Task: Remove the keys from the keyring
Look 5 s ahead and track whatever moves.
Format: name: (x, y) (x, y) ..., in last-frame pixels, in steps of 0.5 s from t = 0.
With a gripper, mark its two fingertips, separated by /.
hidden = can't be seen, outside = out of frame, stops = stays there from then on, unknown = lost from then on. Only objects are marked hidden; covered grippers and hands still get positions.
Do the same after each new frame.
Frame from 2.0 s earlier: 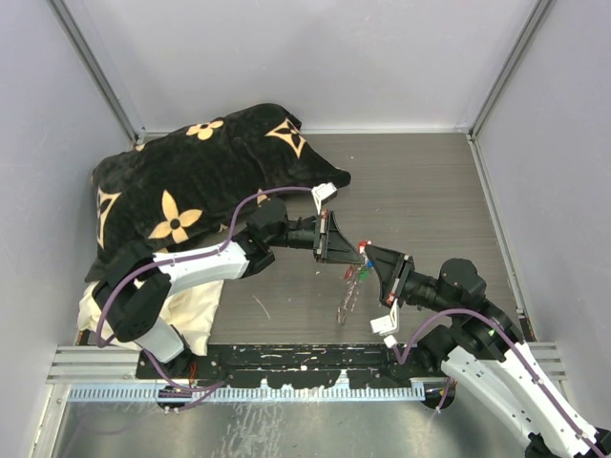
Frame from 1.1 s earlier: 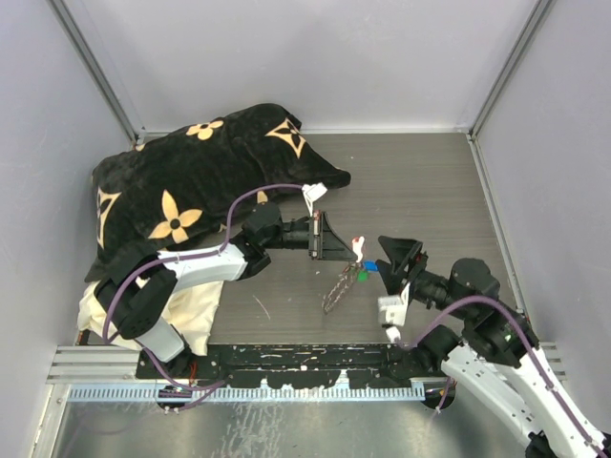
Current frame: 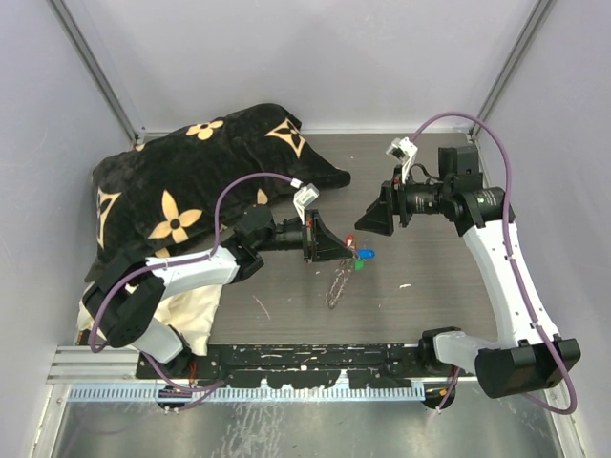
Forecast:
large metal keyring with coloured key tags: (341, 280) (341, 281) (341, 282) (345, 282) (346, 282) (348, 280) (351, 282) (354, 282) stops
robot's left gripper: (352, 251)/(352, 251) (351, 249)/(351, 250) (351, 248)/(351, 249) (352, 248)/(352, 249) (352, 249)/(352, 249) (344, 247)/(344, 256) (334, 254)/(337, 275) (345, 254)/(348, 269) (348, 256)/(350, 265) stops
robot's right gripper: (355, 226)/(366, 212) (351, 246)/(355, 234) (348, 243)/(349, 238) stops

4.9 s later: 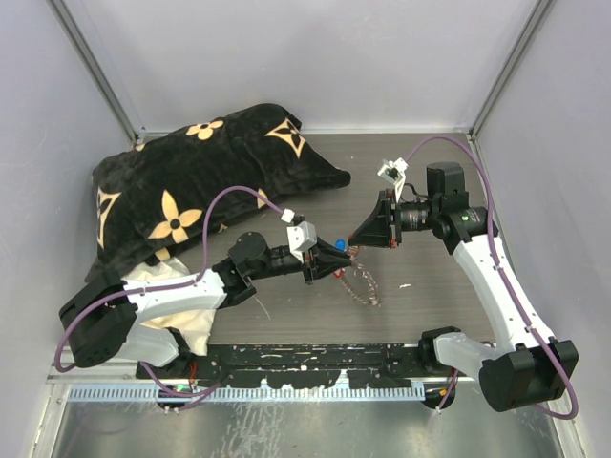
large metal keyring with coloured key tags: (358, 281) (358, 284) (351, 286) (357, 286) (359, 286) (365, 284) stops
small key with red tag: (353, 244) (355, 244) (360, 251) (362, 250) (364, 249) (365, 249) stops
robot's left gripper: (351, 256)/(352, 261) (351, 260)/(351, 261) (349, 262)/(349, 263) (353, 262)/(353, 263) (345, 256)/(348, 266) (353, 265)/(357, 278) (355, 259)/(360, 271) (360, 257)/(366, 268) (363, 256)/(367, 263) stops
robot's right gripper: (349, 240)/(349, 240) (351, 240)/(351, 240) (357, 246)/(358, 246) (360, 246)/(360, 246) (361, 246)/(361, 245) (362, 245)/(362, 244) (362, 244)/(362, 243) stops

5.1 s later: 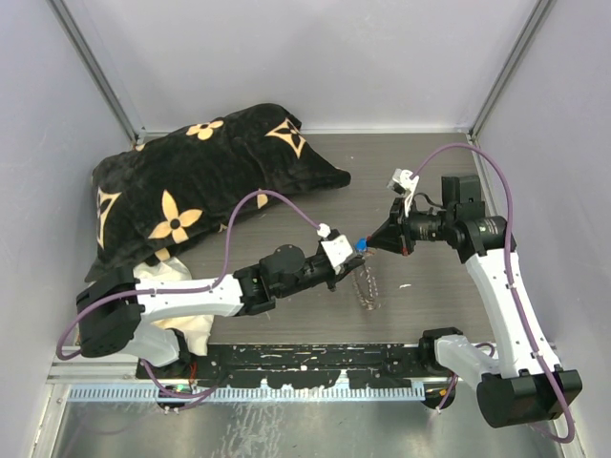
large metal keyring with coloured key tags: (366, 281) (355, 288) (357, 283) (362, 282) (367, 282) (373, 281) stops
robot's left gripper: (363, 257)/(363, 258) (359, 259)/(359, 260) (360, 257)/(362, 260) (348, 255)/(353, 266) (359, 252)/(361, 264) (363, 257)/(365, 265) (365, 258)/(367, 264) (369, 257)/(372, 264) (368, 259)/(369, 262) stops

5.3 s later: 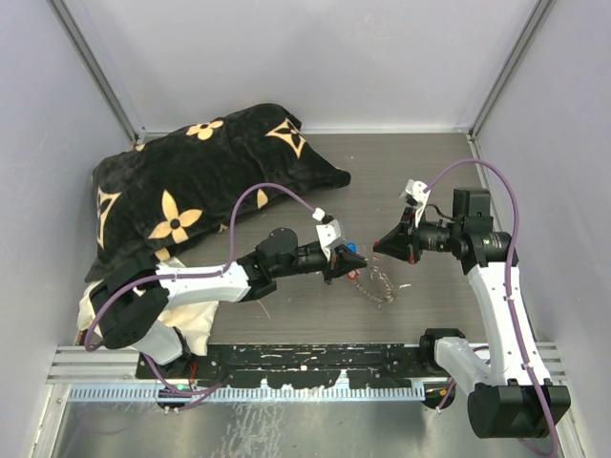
large metal keyring with coloured key tags: (373, 282) (378, 281) (380, 277) (379, 273) (380, 272) (381, 271) (382, 270) (380, 273) (372, 283) (364, 289) (356, 272)
small key with red tag: (376, 249) (376, 248) (376, 248) (376, 248) (376, 248) (377, 248) (378, 248) (379, 248) (381, 247) (384, 245) (398, 233)
robot's left gripper: (365, 260)/(366, 261) (364, 254)/(368, 264) (361, 254)/(365, 266) (367, 264)/(372, 276) (367, 252)/(375, 263) (369, 261)/(377, 270) (373, 256)/(381, 265) (372, 259)/(376, 263) (375, 263)/(376, 263) (356, 267)/(356, 268) (345, 249)/(346, 250)
robot's right gripper: (375, 246)/(375, 245) (375, 245)/(375, 245) (375, 246)/(375, 245) (375, 246)/(375, 245) (375, 246)/(375, 245) (375, 246)/(375, 245) (376, 244)/(376, 244) (376, 244)/(376, 244) (376, 244)/(376, 244) (381, 242)/(381, 241) (398, 224)/(398, 224)

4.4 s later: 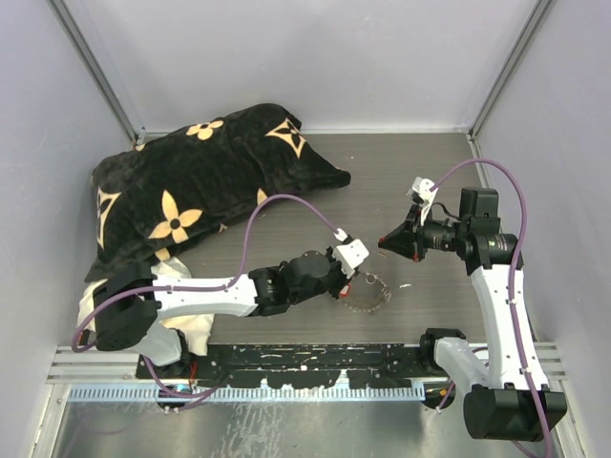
large metal keyring with coloured key tags: (365, 291) (357, 274) (352, 263) (347, 253) (345, 251) (345, 264) (345, 266) (344, 258) (343, 261) (347, 262) (350, 273)
small key with red tag: (382, 246) (396, 234) (398, 219) (397, 204) (396, 194) stops
robot's left gripper: (357, 268)/(358, 269) (348, 251)/(349, 252) (330, 230)/(330, 231) (332, 230)/(333, 231) (336, 231)/(337, 231) (341, 242)/(342, 243) (338, 243)/(339, 243) (336, 239)/(337, 240) stops
robot's right gripper: (380, 242)/(380, 241) (394, 229)/(394, 229) (404, 202)/(404, 202) (395, 186)/(413, 186) (376, 239)/(387, 210) (355, 263)/(355, 233) (348, 268)/(349, 244) (349, 266)/(350, 245) (349, 263)/(350, 249) (348, 260)/(348, 254) (347, 256)/(347, 253)

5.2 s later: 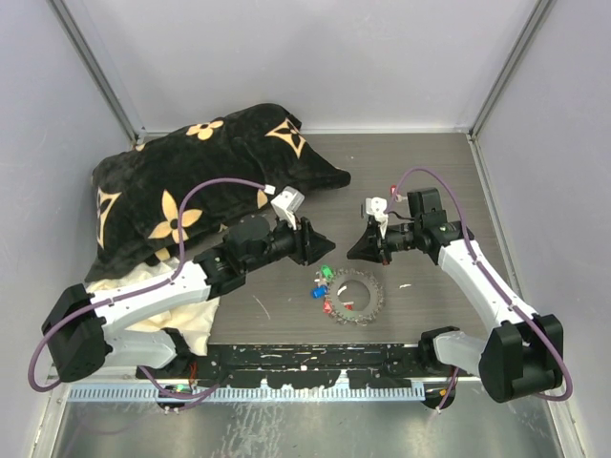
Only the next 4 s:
robot's left gripper: (326, 238)/(334, 243) (316, 259)/(328, 269) (324, 276)/(332, 278) (321, 286)/(330, 286) (324, 283)/(331, 283) (325, 286)/(332, 285) (327, 289)/(333, 289) (333, 287)/(334, 287) (338, 264)/(339, 264)
robot's right gripper: (347, 255)/(347, 255) (352, 264)/(352, 252) (359, 287)/(357, 268) (360, 286)/(358, 267) (360, 286)/(358, 267) (360, 286)/(358, 267) (360, 286)/(358, 267) (360, 286)/(358, 267) (355, 277)/(354, 256)

